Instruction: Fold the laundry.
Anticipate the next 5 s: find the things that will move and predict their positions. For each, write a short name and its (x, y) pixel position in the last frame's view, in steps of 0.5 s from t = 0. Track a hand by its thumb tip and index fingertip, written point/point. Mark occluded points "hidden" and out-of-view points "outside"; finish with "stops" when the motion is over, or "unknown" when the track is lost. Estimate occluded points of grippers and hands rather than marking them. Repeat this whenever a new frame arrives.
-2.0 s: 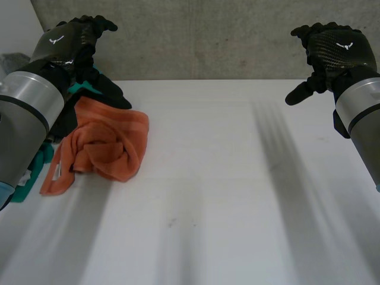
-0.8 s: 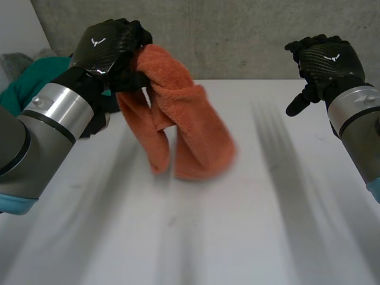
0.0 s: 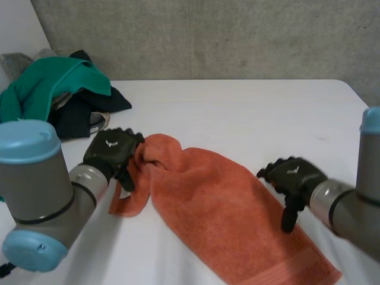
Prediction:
orange towel: (223, 209) (223, 209) (219, 201) (223, 206) (224, 201) (226, 175) (229, 174) (230, 177) (229, 140) (217, 159) (211, 165)
left robot hand: (130, 188)/(142, 139) (136, 174)/(143, 151) (124, 152)/(134, 127) (135, 189)/(147, 144) (135, 190)/(144, 154) (129, 162)/(138, 131) (153, 212)/(168, 169) (146, 188)/(158, 162) (117, 117)/(125, 94) (141, 137)/(147, 118) (148, 138)/(154, 120)
right robot hand: (287, 229)/(259, 175) (240, 261)/(213, 199) (285, 174)/(265, 132) (279, 183)/(259, 134) (261, 227)/(247, 186) (296, 159)/(275, 125) (287, 146)/(272, 123) (291, 161)/(274, 136) (340, 97)/(321, 71) (307, 94)/(295, 59) (298, 183)/(280, 139)

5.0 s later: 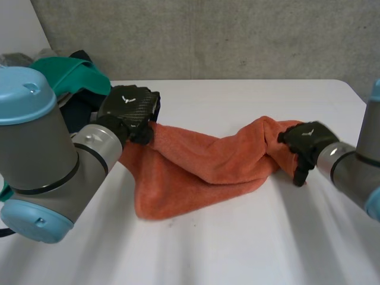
orange towel: (211, 165) (208, 164) (223, 162) (223, 158) (223, 155) (223, 152) (220, 153) (220, 153) (227, 149) (233, 136) (249, 100)
left robot hand: (148, 138)/(154, 120) (148, 131)/(154, 113) (100, 110)/(104, 92) (105, 136)/(110, 113) (110, 162)/(116, 134) (115, 188)/(121, 156) (97, 191)/(109, 157) (100, 192)/(109, 168) (75, 149)/(84, 129) (92, 103)/(101, 83) (104, 89)/(111, 67)
right robot hand: (298, 183)/(280, 139) (295, 158)/(286, 137) (376, 119)/(365, 98) (364, 134)/(354, 114) (352, 149)/(343, 129) (340, 164)/(331, 145) (343, 163)/(334, 144) (344, 163)/(335, 144) (372, 147)/(363, 131) (379, 115)/(371, 98) (370, 115)/(358, 96)

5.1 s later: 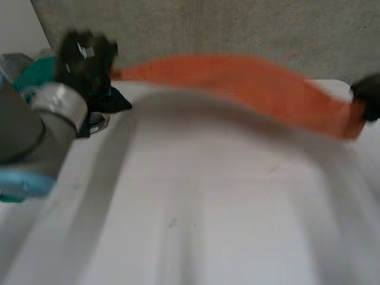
orange towel: (252, 92) (245, 111) (238, 130) (229, 136) (220, 131) (226, 127) (229, 125) (224, 122) (220, 119) (233, 168) (235, 178)
left robot hand: (106, 88)/(112, 65) (117, 88)/(122, 66) (127, 88)/(133, 66) (135, 79)/(140, 57) (122, 72)/(127, 51) (103, 91)/(107, 73) (100, 111)/(105, 94) (107, 123)/(114, 104) (114, 135)/(123, 114) (105, 181)/(119, 159) (112, 170)/(126, 151)
right robot hand: (368, 116)/(355, 97) (319, 147)/(307, 113) (269, 178)/(260, 129) (228, 185)/(232, 135) (286, 170)/(291, 141) outside outside outside (324, 128)/(312, 106) (356, 171)/(339, 150) (349, 160)/(331, 140)

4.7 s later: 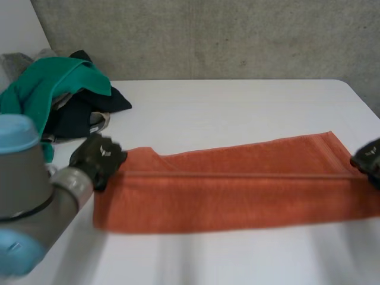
orange towel: (240, 187) (231, 171) (235, 170) (244, 172) (248, 172) (239, 178) (237, 179) (220, 182) (220, 182) (216, 186) (215, 186)
left robot hand: (102, 188)/(119, 166) (118, 159)/(130, 142) (129, 147)/(143, 116) (132, 150)/(146, 113) (124, 151)/(139, 105) (130, 151)/(147, 100) (147, 155)/(165, 102) (137, 156)/(156, 100) (208, 151)/(226, 91) (188, 201)/(201, 154) (187, 202)/(205, 152)
right robot hand: (374, 183)/(354, 162) (332, 145)/(316, 124) (359, 146)/(342, 107) outside (262, 144)/(235, 112) (261, 164)/(232, 121) (291, 176)/(268, 140) (211, 200)/(182, 170) (267, 164)/(261, 110) (241, 201)/(227, 154) (233, 213)/(222, 166)

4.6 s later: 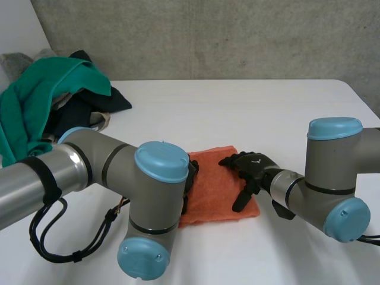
orange towel: (215, 187) (214, 186) (214, 186) (224, 174) (295, 138) (349, 122) (358, 124) stops
green towel: (40, 114) (40, 114) (40, 114) (40, 114) (40, 114) (40, 114) (40, 114) (40, 115) (50, 105) (156, 149) (186, 168)
left robot hand: (183, 211)/(196, 166) (188, 200)/(207, 148) (193, 190)/(219, 130) (199, 172)/(227, 109) (218, 154)/(252, 84) (243, 158)/(284, 83) (214, 129)/(246, 52) (96, 101)/(110, 52) (44, 48)/(50, 30) (160, 98)/(164, 84) (180, 149)/(198, 100)
right robot hand: (236, 208)/(220, 163) (233, 214)/(222, 167) (230, 219)/(224, 171) (244, 182)/(241, 148) (315, 131)/(321, 112) (365, 124)/(374, 105) (361, 109)/(365, 66) (315, 155)/(297, 102) (293, 192)/(263, 142) (311, 173)/(291, 119) (304, 184)/(288, 131)

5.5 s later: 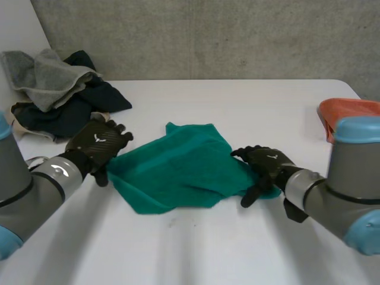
green towel: (187, 170) (191, 173) (229, 145) (213, 143) (200, 135) (203, 141) (205, 131) (201, 103) (213, 123) (212, 133) (193, 116)
left robot hand: (103, 183)/(131, 137) (109, 191)/(128, 166) (113, 159)/(131, 134) (126, 128)/(138, 104) (135, 91)/(145, 67) (113, 87)/(122, 63) (103, 103)/(113, 77) (114, 116)/(126, 87) (113, 124)/(126, 92) (119, 104)/(131, 69) (132, 62)/(144, 27)
right robot hand: (245, 204)/(232, 154) (245, 188)/(237, 166) (284, 113)/(258, 83) (279, 141)/(268, 97) (254, 163)/(253, 131) (299, 129)/(285, 104) (323, 111)/(301, 84) (296, 125)/(279, 99) (300, 162)/(287, 128) (289, 192)/(287, 151) (252, 185)/(267, 140)

